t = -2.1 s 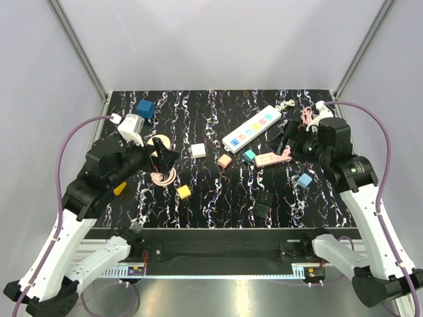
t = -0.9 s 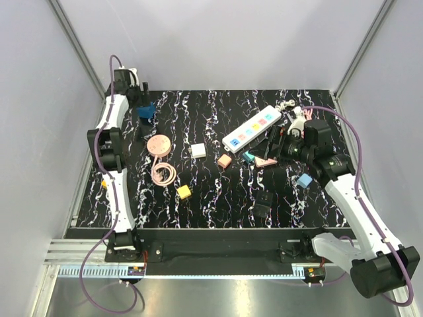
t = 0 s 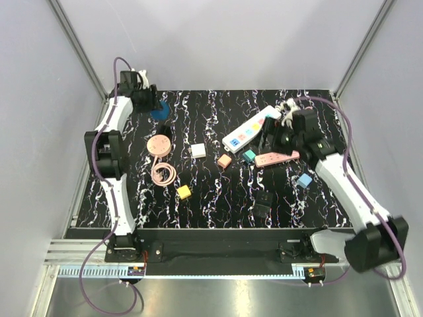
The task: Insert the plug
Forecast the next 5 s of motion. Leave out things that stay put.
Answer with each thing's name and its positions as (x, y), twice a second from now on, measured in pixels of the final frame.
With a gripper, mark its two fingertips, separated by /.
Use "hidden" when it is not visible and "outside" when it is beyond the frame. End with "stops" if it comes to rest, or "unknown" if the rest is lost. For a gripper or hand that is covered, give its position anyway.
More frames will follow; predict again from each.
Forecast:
dark blue cube plug: (159, 110) (194, 110) (204, 123) (215, 124) (231, 121) (245, 117) (256, 114) (270, 113) stops
robot's left gripper: (151, 109)/(162, 107) (190, 108)/(198, 105) (196, 129)/(203, 123) (199, 133)/(205, 127) (188, 134)/(200, 126) (167, 150)/(186, 146) (167, 158)/(187, 158) (168, 159)/(189, 159) stops
robot's right gripper: (250, 143)/(269, 147) (218, 130)/(236, 115) (205, 142)/(218, 119) (204, 140)/(216, 119) (214, 138)/(224, 124) (242, 123)/(252, 113) (255, 118)/(265, 110) (269, 116)/(278, 109) stops

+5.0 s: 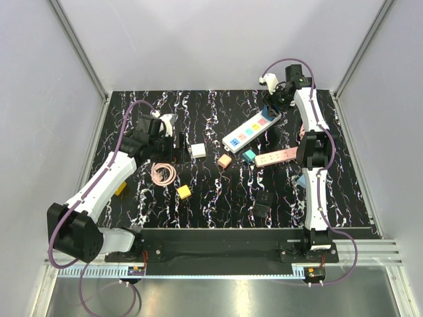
dark blue cube plug: (270, 111) (270, 111) (270, 111) (270, 113) (270, 115) (270, 118) (270, 119) (270, 120) (270, 121) hidden hidden
robot's left gripper: (170, 159)/(190, 160) (171, 159)/(191, 160) (172, 160)/(191, 160) (172, 160)/(192, 160) (172, 160)/(192, 160) (172, 160)/(192, 160) (172, 160)/(192, 160) (172, 160)/(192, 160) (170, 159)/(190, 159) (136, 154)/(156, 143) (107, 184)/(120, 166)
robot's right gripper: (269, 116)/(277, 107) (269, 116)/(276, 107) (269, 116)/(276, 108) (268, 120)/(276, 112) (267, 122)/(277, 116) (267, 123)/(277, 117) (266, 125)/(276, 119) (266, 126)/(276, 120) (266, 125)/(277, 118) (262, 110)/(281, 101) (224, 149)/(241, 141)

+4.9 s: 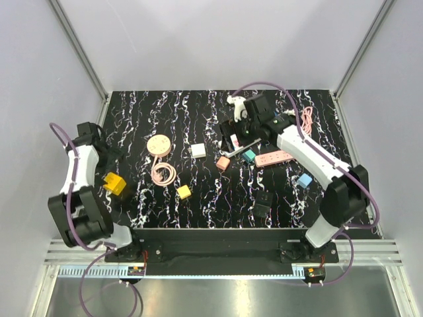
large yellow cube plug: (116, 184) (116, 184) (125, 151) (157, 161) (188, 176) (200, 185) (202, 183) (203, 185) (204, 183) (203, 171) (200, 176)
robot's left gripper: (106, 182)/(120, 163) (109, 191)/(120, 176) (118, 157)/(129, 147) (168, 165)/(181, 160) (177, 173)/(192, 172) (192, 184)/(206, 185) (184, 165)/(203, 164) (154, 171)/(170, 163) (154, 174)/(169, 166) (167, 160)/(177, 157) (187, 164)/(189, 165)
robot's right gripper: (223, 148)/(240, 139) (219, 141)/(236, 134) (218, 142)/(235, 134) (212, 152)/(229, 141) (222, 167)/(240, 156) (227, 169)/(247, 159) (219, 183)/(235, 167) (204, 191)/(212, 171) (206, 186)/(209, 175) (205, 174)/(207, 161) (206, 183)/(200, 170)

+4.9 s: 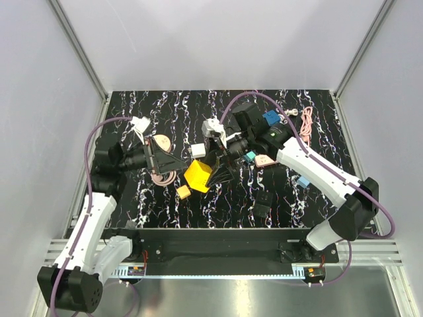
large yellow cube plug: (199, 176) (204, 176) (207, 167) (210, 156) (204, 146) (202, 144) (201, 142) (201, 144) (200, 146) (199, 148) (207, 143)
robot's left gripper: (184, 162)/(187, 164) (206, 171)/(198, 176) (211, 169)/(202, 166) (216, 156)/(208, 148) (208, 148)/(201, 139) (207, 146)/(201, 138) (205, 146)/(199, 136) (204, 147)/(198, 137) (203, 149)/(197, 139) (201, 151)/(195, 141) (201, 155)/(194, 139)
robot's right gripper: (206, 183)/(201, 170) (210, 183)/(200, 169) (213, 181)/(204, 166) (210, 171)/(209, 152) (207, 157)/(215, 137) (199, 157)/(211, 136) (195, 154)/(208, 136) (197, 155)/(211, 136) (198, 152)/(208, 138) (195, 156)/(209, 137) (200, 156)/(210, 142)

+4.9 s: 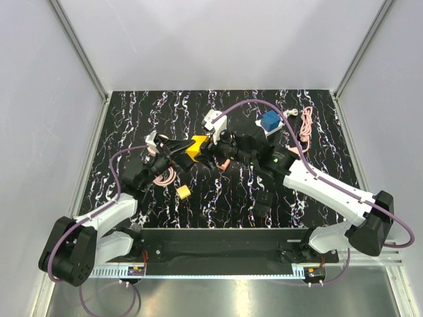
large yellow cube plug: (198, 148) (232, 129) (253, 125) (256, 129) (257, 128) (257, 128) (256, 128) (256, 129) (255, 128) (254, 126) (252, 123)
robot's left gripper: (201, 152)/(195, 141) (180, 151)/(188, 139) (167, 166)/(185, 163) (166, 168)/(185, 166) (166, 168)/(184, 166) (165, 168)/(184, 166) (165, 168)/(183, 165) (164, 167)/(182, 165) (163, 167)/(181, 164) stops
robot's right gripper: (196, 156)/(206, 142) (235, 127)/(246, 117) (248, 129)/(259, 122) (251, 133)/(261, 126) (253, 132)/(262, 125) (252, 132)/(262, 125) (251, 133)/(261, 126) (251, 133)/(261, 127) (250, 134)/(260, 128) (249, 129)/(259, 123) (244, 115)/(261, 106)

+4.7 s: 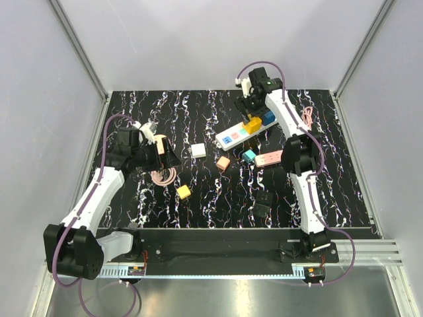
black cube plug: (263, 203) (263, 203) (263, 203) (263, 203) (263, 203) (236, 184) (224, 184) (218, 182) (218, 183) (219, 184) (219, 180)
robot's left gripper: (163, 166)/(181, 163) (174, 170)/(192, 171) (212, 177)/(231, 182) (189, 177)/(207, 177) (187, 180)/(205, 181) (197, 175)/(210, 183) (208, 166)/(217, 186) (213, 170)/(219, 192) (214, 172)/(219, 194) (214, 172)/(220, 194) (215, 179)/(223, 196)
robot's right gripper: (245, 123)/(259, 115) (251, 119)/(272, 114) (267, 156)/(289, 158) (254, 190)/(277, 192) (256, 198)/(273, 200) (232, 182)/(245, 182) (220, 181)/(228, 181) (217, 181)/(224, 182) (217, 182)/(223, 184) (216, 181)/(223, 184) (218, 171)/(231, 169)

